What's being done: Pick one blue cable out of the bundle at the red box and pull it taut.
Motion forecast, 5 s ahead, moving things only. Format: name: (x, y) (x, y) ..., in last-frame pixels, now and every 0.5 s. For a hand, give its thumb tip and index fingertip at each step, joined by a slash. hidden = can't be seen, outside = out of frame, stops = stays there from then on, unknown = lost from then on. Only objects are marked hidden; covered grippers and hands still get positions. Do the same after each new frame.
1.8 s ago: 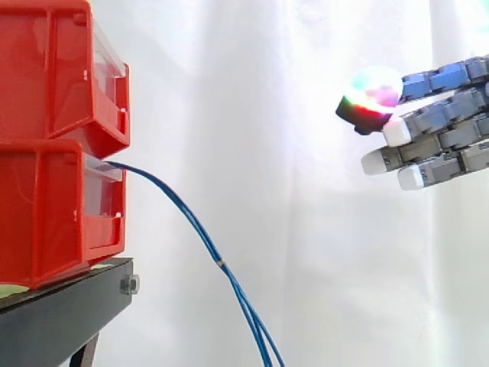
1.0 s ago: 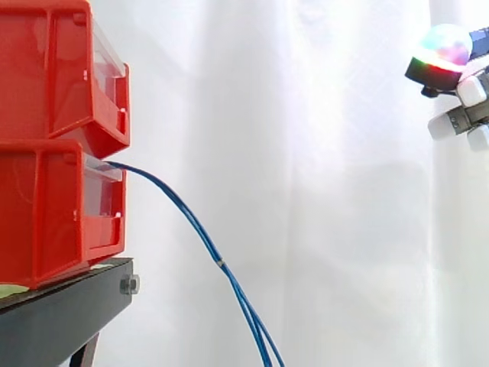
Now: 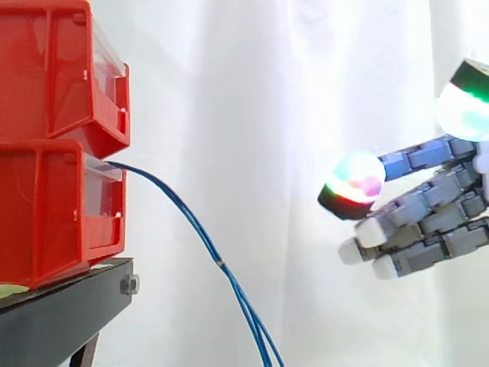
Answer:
five-fingered robot hand: (449, 115)/(345, 182) (410, 128)/(324, 182) (371, 141)/(303, 182) (367, 134)/(302, 172) (364, 139)/(292, 200) (295, 223)/(234, 281) (271, 241)/(210, 300) (248, 259)/(186, 319) (233, 256)/(172, 318) (229, 261)/(179, 290) (225, 240)/(188, 272)

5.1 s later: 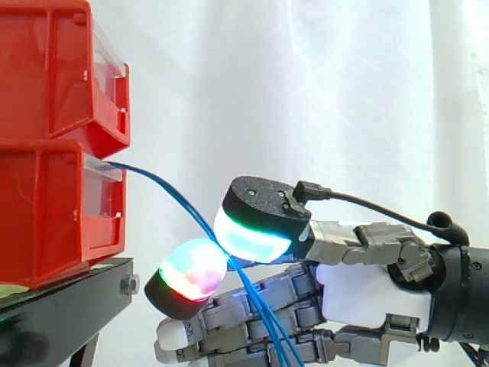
blue cable bundle: (223, 248) (229, 245) (222, 248) (219, 250) (216, 252) (213, 254) (226, 250) (239, 246) (246, 242) (247, 242) (257, 226)
five-fingered robot hand: (225, 234)/(189, 269) (228, 223)/(196, 264) (232, 227)/(192, 277) (230, 240)/(193, 280) (229, 252)/(194, 283) (227, 265)/(196, 286) (240, 256)/(209, 280) (253, 247)/(222, 274) (257, 244)/(230, 270) (258, 247)/(231, 268) (264, 228)/(236, 245)

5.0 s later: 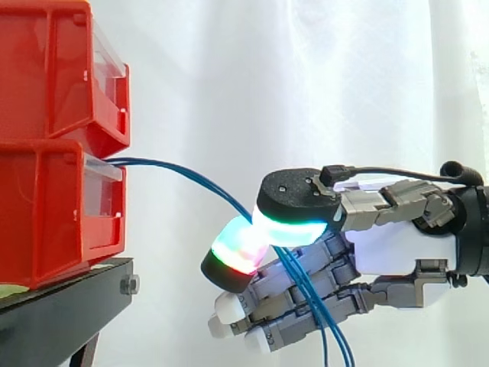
blue cable bundle: (257, 226) (264, 234) stops
five-fingered robot hand: (264, 228)/(236, 245) (280, 240)/(245, 255) (268, 229)/(248, 257) (265, 225)/(248, 255) (265, 223)/(247, 254) (264, 221)/(246, 252) (265, 225)/(246, 253) (266, 226)/(246, 254) (265, 224)/(245, 253) (267, 213)/(245, 252) (269, 211)/(242, 253)

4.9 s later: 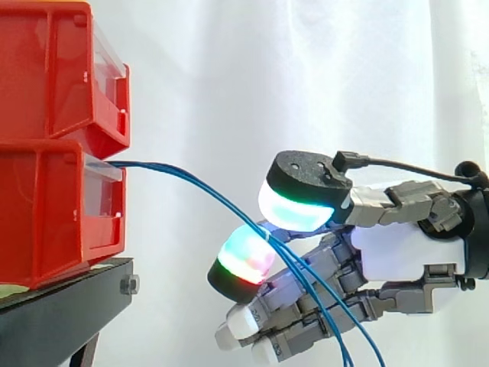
five-fingered robot hand: (270, 209)/(242, 253) (267, 219)/(244, 252) (265, 224)/(244, 252) (264, 222)/(245, 251) (262, 216)/(246, 249) (261, 202)/(247, 248) (263, 221)/(241, 252) (260, 228)/(236, 256) (268, 207)/(238, 254) (258, 213)/(240, 252) (266, 217)/(240, 252)

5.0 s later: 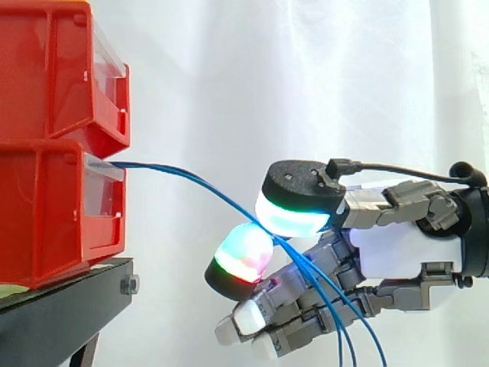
blue cable bundle: (265, 230) (266, 223) (267, 215) (267, 211) (266, 210) (265, 210) (266, 215) (265, 211) (264, 202) (265, 200) (267, 222)
five-fingered robot hand: (267, 217)/(240, 252) (255, 205)/(237, 240) (252, 203)/(234, 229) (250, 190)/(233, 225) (249, 192)/(234, 225) (254, 189)/(233, 225) (250, 195)/(234, 230) (245, 182)/(231, 225) (242, 176)/(229, 216) (247, 196)/(227, 213) (251, 202)/(238, 237)

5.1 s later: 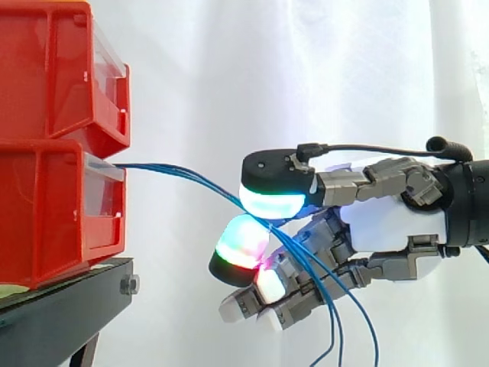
blue cable bundle: (267, 225) (275, 213) (283, 202) (289, 185) (292, 183) (291, 185) (290, 186) (291, 187) (292, 191) stops
five-fingered robot hand: (251, 203)/(239, 240) (258, 191)/(247, 229) (264, 180)/(256, 218) (274, 168)/(262, 203) (274, 155)/(265, 201) (278, 159)/(264, 202) (277, 165)/(263, 203) (276, 168)/(263, 203) (279, 168)/(263, 203) (281, 166)/(262, 202) (282, 170)/(261, 200)

